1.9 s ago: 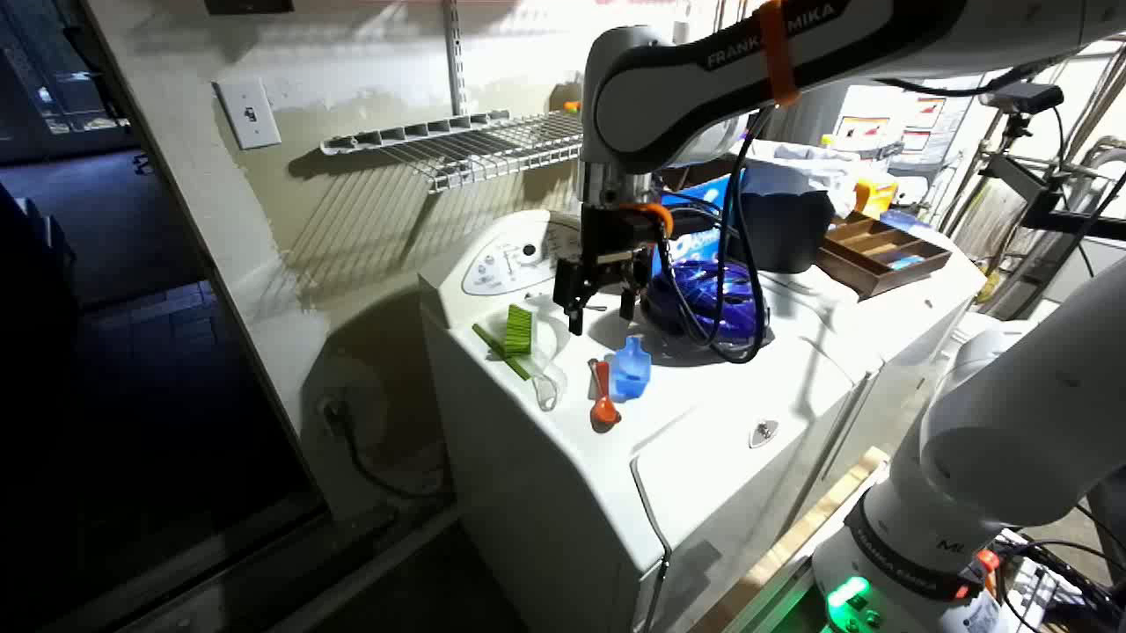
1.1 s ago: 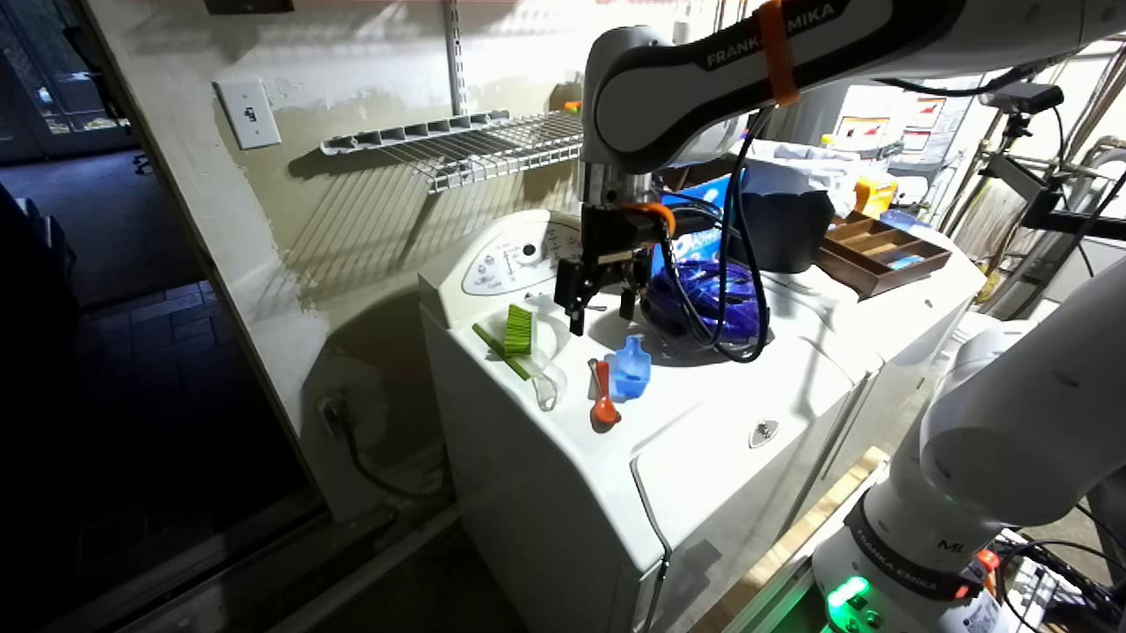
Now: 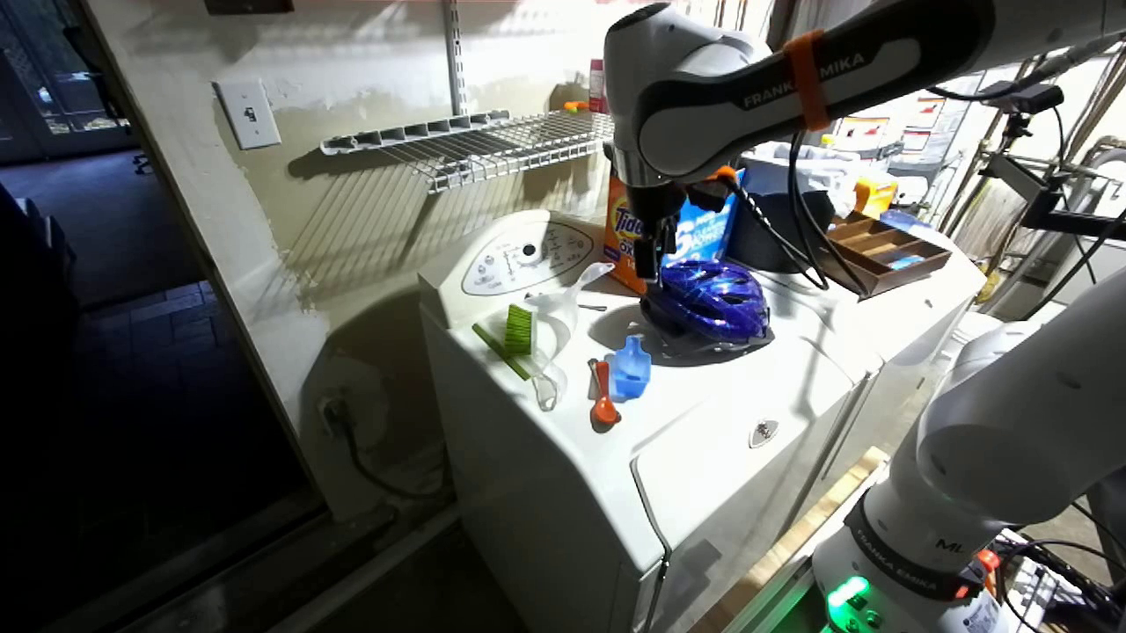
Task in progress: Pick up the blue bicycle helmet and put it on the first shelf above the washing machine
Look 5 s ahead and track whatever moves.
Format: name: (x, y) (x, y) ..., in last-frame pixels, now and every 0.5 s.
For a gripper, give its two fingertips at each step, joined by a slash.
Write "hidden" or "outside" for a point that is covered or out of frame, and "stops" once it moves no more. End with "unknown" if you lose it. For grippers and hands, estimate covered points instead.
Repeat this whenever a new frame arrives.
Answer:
gripper: (670, 252)/(656, 288) (676, 243)/(662, 279) (671, 242)/(671, 280) (675, 255)/(691, 292) (691, 260)/(709, 296) (694, 265)/(714, 300) (706, 273)/(731, 305) (705, 276)/(730, 308) stops

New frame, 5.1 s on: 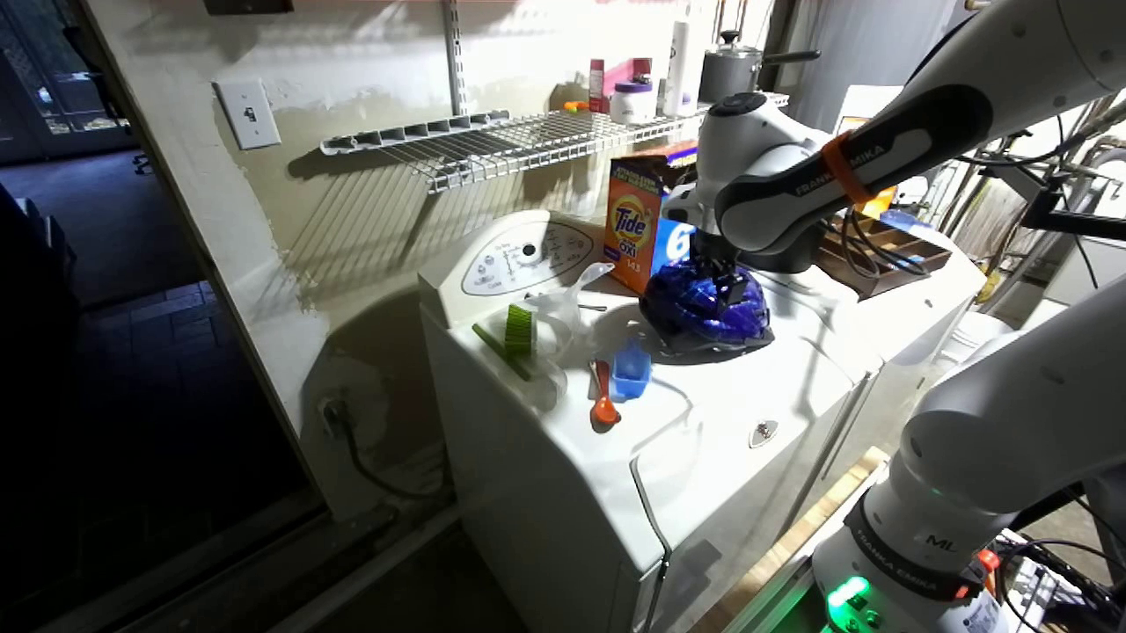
blue bicycle helmet: (707, 308) (707, 303) (709, 298) (718, 290) (717, 272) (709, 259) (707, 257) (702, 246) (679, 219) (666, 212) (632, 195)
gripper: (703, 285)/(721, 307) (704, 284)/(716, 299) (704, 282)/(717, 297) (714, 274)/(726, 288) (712, 247)/(723, 261) (705, 235)/(714, 248) (705, 239)/(716, 252) (699, 219)/(712, 232) (672, 184)/(683, 197) (664, 185)/(675, 197) (633, 179)/(651, 192)

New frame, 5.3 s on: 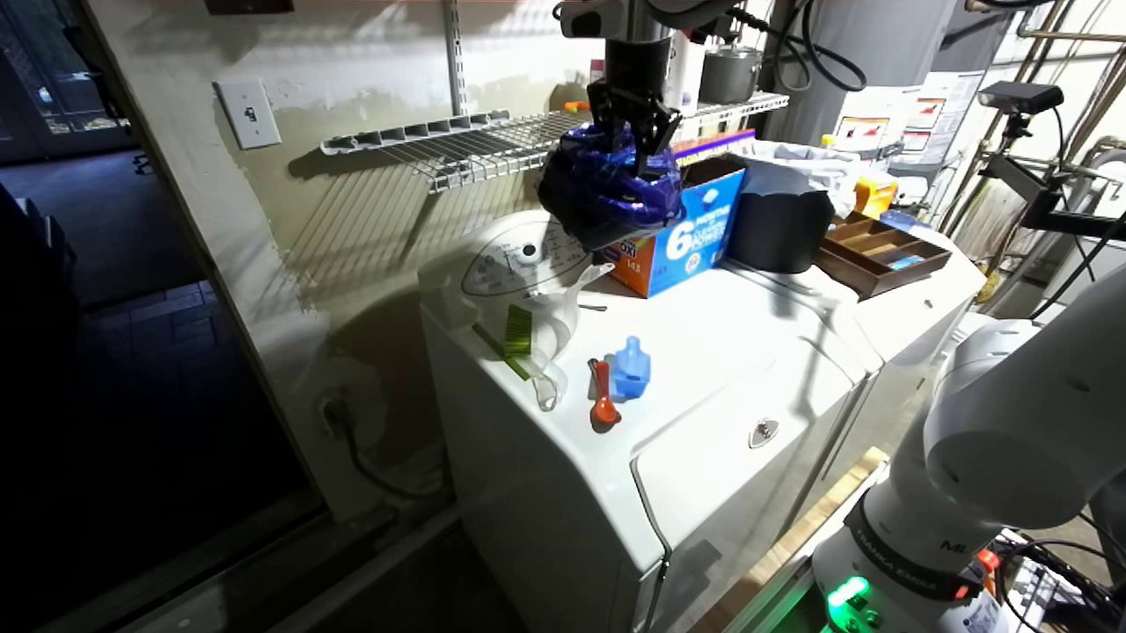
blue bicycle helmet: (609, 185) (583, 138) (572, 125) (559, 133) (549, 130) (544, 118) (539, 111) (534, 108) stops
gripper: (618, 159)/(639, 171) (598, 110)/(622, 123) (590, 105)/(615, 118) (580, 116)/(604, 129) (569, 111)/(593, 124) (567, 97)/(592, 108) (560, 97)/(583, 107) (554, 90)/(576, 100) (548, 79)/(569, 90) (542, 70)/(561, 81) (531, 62)/(565, 83)

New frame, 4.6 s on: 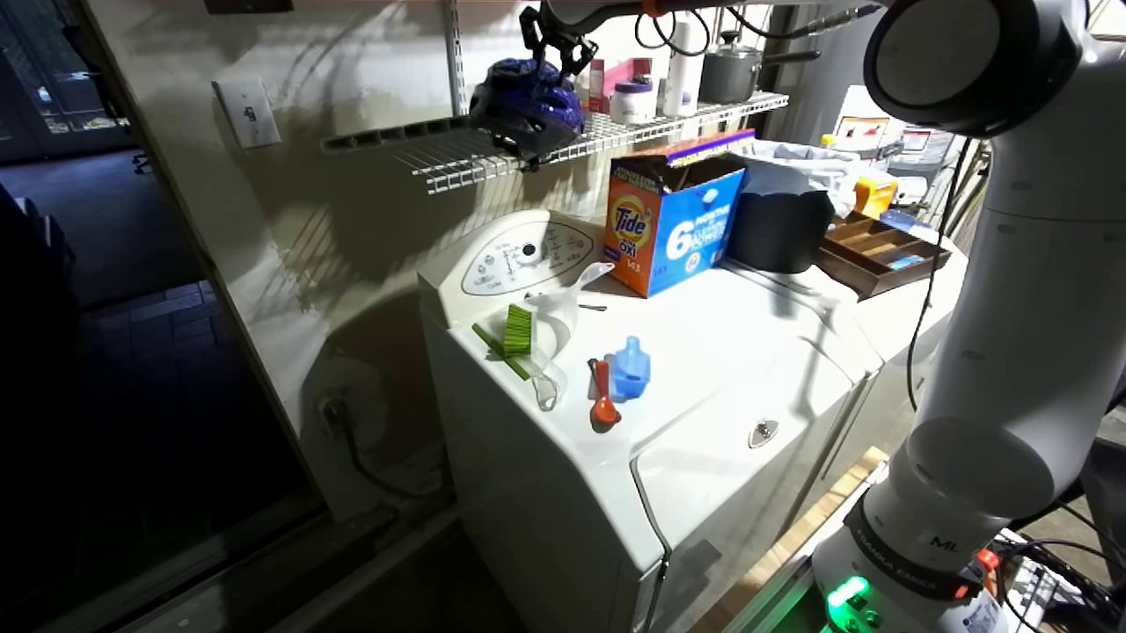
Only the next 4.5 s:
gripper: (541, 69)/(561, 80) (529, 60)/(566, 84) (527, 52)/(566, 79) (530, 45)/(569, 73) (536, 47)/(575, 73) (543, 39)/(587, 62) (548, 28)/(595, 49) (565, 30)/(614, 50) (585, 33)/(636, 55) (613, 42)/(667, 61)

